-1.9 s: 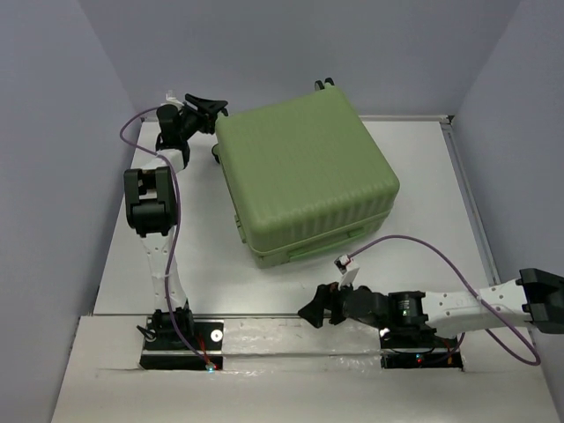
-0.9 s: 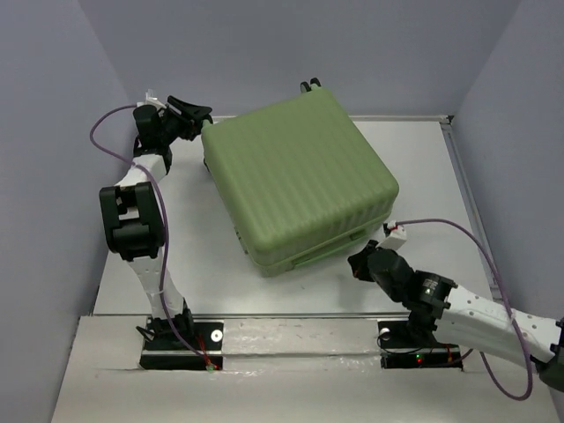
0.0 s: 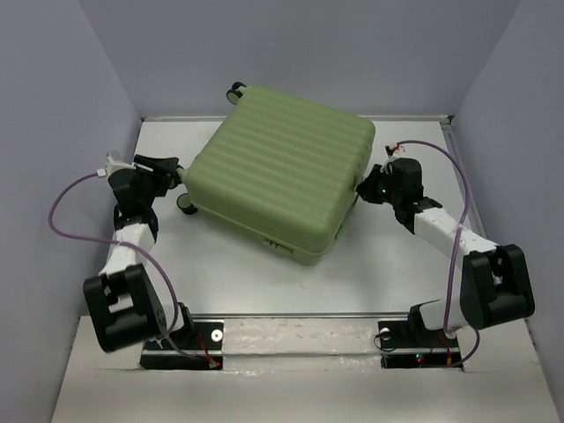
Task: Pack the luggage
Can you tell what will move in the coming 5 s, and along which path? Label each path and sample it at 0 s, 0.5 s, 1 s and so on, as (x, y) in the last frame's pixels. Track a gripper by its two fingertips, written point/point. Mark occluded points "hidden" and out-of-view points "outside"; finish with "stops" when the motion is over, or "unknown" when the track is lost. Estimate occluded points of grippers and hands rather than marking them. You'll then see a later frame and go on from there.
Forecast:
robot's left gripper: (172, 172)/(177, 159) (171, 185)/(178, 172) (171, 186)/(178, 173) (170, 189)/(180, 174) (168, 179)/(187, 165) (231, 223)/(244, 223) (289, 260)/(301, 264) (306, 254)/(318, 258) (312, 243)/(325, 246) (302, 222)/(322, 225) (190, 190)/(213, 177)
robot's right gripper: (354, 188)/(355, 188) (357, 211)/(357, 211) (340, 249)/(347, 246) (353, 248)/(354, 247) (342, 256)/(350, 255) (336, 257)/(341, 254) (333, 259)/(336, 257) (333, 256)/(333, 256) (331, 265)/(331, 265) (297, 274)/(297, 274) (304, 267)/(304, 267)

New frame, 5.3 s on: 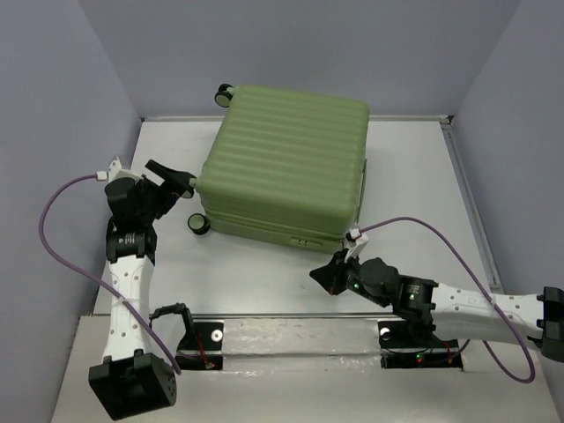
green hard-shell suitcase: (285, 166) (285, 166) (285, 166) (285, 166) (285, 166) (285, 166) (284, 165) (283, 165) (277, 163) (269, 159) (269, 159)
robot's left gripper: (171, 193)/(188, 174) (185, 188)/(196, 169) (186, 183)/(192, 164) (185, 181)/(189, 163) (185, 177)/(186, 164) (185, 176)/(186, 164) (184, 176)/(186, 163) (184, 175)/(185, 163) (183, 177)/(185, 165) (215, 195)/(215, 195) (231, 208)/(231, 208)
robot's right gripper: (310, 272)/(310, 272) (310, 274)/(310, 274) (309, 274)/(315, 272) (321, 263)/(338, 260) (331, 249)/(346, 249) (336, 240)/(352, 239) (331, 244)/(344, 242) (331, 242)/(334, 242) (322, 245)/(322, 245) (287, 242)/(287, 242) (308, 241)/(308, 241)

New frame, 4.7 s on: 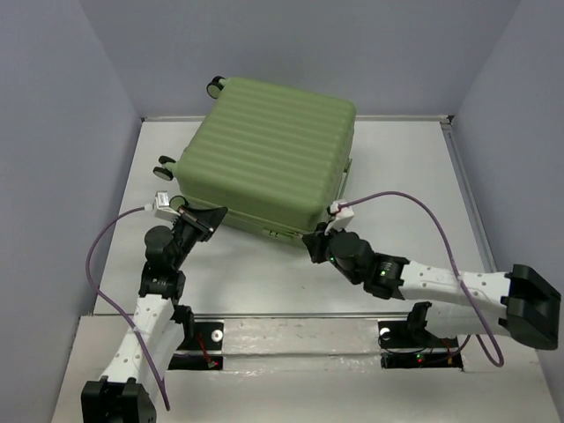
green hard-shell suitcase: (269, 159) (269, 159) (269, 159) (269, 159) (269, 159) (269, 159) (269, 163) (272, 170) (299, 180) (310, 184) (310, 186)
robot's left gripper: (224, 207)/(224, 207) (204, 188)/(220, 179) (166, 181)/(179, 160) (169, 176)/(177, 154) (172, 170)/(176, 147) (172, 166)/(174, 148) (177, 169)/(180, 152) (182, 187)/(189, 171) (228, 214)/(237, 206) (231, 215)/(241, 210) (236, 219)/(246, 218)
robot's right gripper: (303, 236)/(303, 236) (303, 249)/(303, 249) (305, 249)/(305, 249) (305, 249)/(305, 249) (303, 250)/(303, 250) (297, 252)/(297, 252) (247, 239)/(247, 239) (214, 242)/(214, 242) (244, 292)/(254, 278) (347, 201)/(347, 201) (363, 162)/(391, 168)

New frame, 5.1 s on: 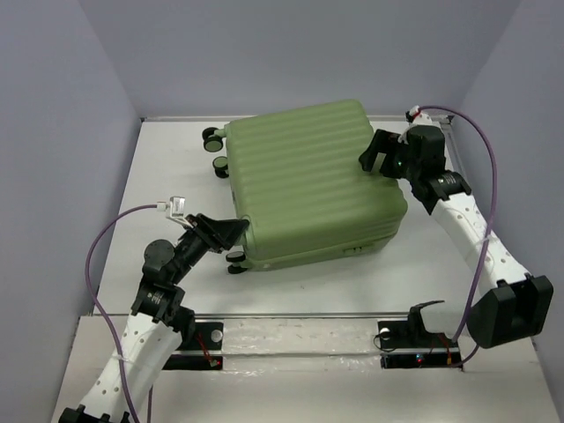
green hard-shell suitcase: (310, 186) (276, 174) (254, 171) (257, 166) (259, 164) (260, 163) (260, 163) (268, 158) (281, 150) (291, 149) (297, 155)
robot's left gripper: (238, 220)/(247, 220) (261, 238)/(270, 241) (279, 242)/(288, 244) (292, 234)/(301, 234) (298, 231)/(308, 231) (299, 232)/(308, 231) (299, 232)/(308, 232) (313, 221)/(325, 219) (342, 213)/(356, 211) (355, 206)/(379, 201) (254, 157)/(282, 161)
robot's right gripper: (358, 158)/(384, 163) (300, 111)/(318, 112) (291, 92)/(309, 86) (323, 256)/(327, 253) (313, 251)/(321, 243) (309, 233)/(317, 226) (312, 227)/(312, 227) (310, 244)/(310, 244) (296, 231)/(296, 231) (283, 219)/(283, 219) (280, 258)/(280, 258)

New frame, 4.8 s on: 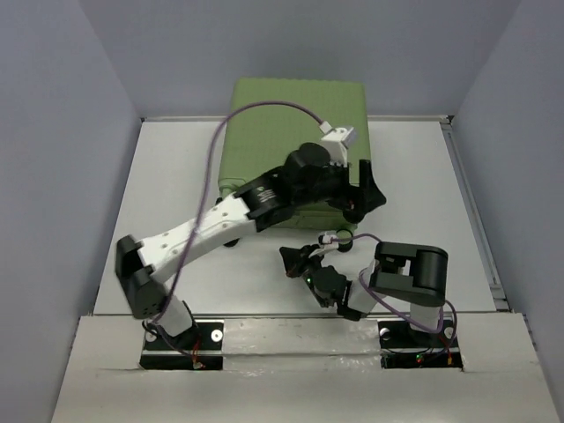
green hard-shell suitcase: (297, 155) (297, 155) (297, 155) (297, 155) (297, 155) (303, 157) (303, 157) (304, 157) (315, 161) (325, 163) (326, 163)
robot's left gripper: (356, 189)/(383, 197) (206, 219)/(238, 217) (208, 219)/(239, 216) (221, 210)/(242, 209) (223, 210)/(240, 209) (233, 212)/(249, 210) (235, 213)/(250, 211) (236, 213)/(251, 211) (274, 232)/(288, 230) (285, 230)/(302, 228) (299, 227)/(313, 223)
robot's right gripper: (281, 246)/(281, 246) (283, 261)/(283, 261) (283, 264)/(284, 264) (280, 265)/(287, 262) (276, 231)/(295, 228) (294, 231)/(312, 229) (300, 222)/(314, 221) (308, 218)/(308, 218) (292, 240)/(292, 240) (267, 238)/(267, 238) (267, 242)/(267, 242)

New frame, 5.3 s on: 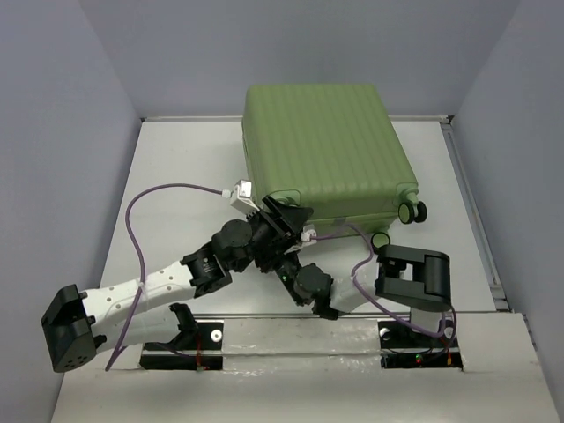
robot's left gripper: (299, 212)/(311, 207) (273, 232)/(280, 229) (266, 230)/(271, 226) (257, 222)/(262, 217) (256, 221)/(260, 216) (239, 232)/(248, 227) (250, 245)/(261, 243) (250, 231)/(262, 229) (257, 227)/(257, 227) (251, 226)/(251, 226) (257, 222)/(257, 222)
robot's right gripper: (247, 240)/(252, 238) (270, 274)/(288, 263) (262, 241)/(288, 229) (250, 230)/(277, 218) (257, 216)/(276, 210) (261, 215)/(280, 209) (256, 217)/(275, 207) (250, 219)/(268, 209) (250, 217)/(269, 208) (270, 227)/(287, 218) (283, 239)/(299, 229)

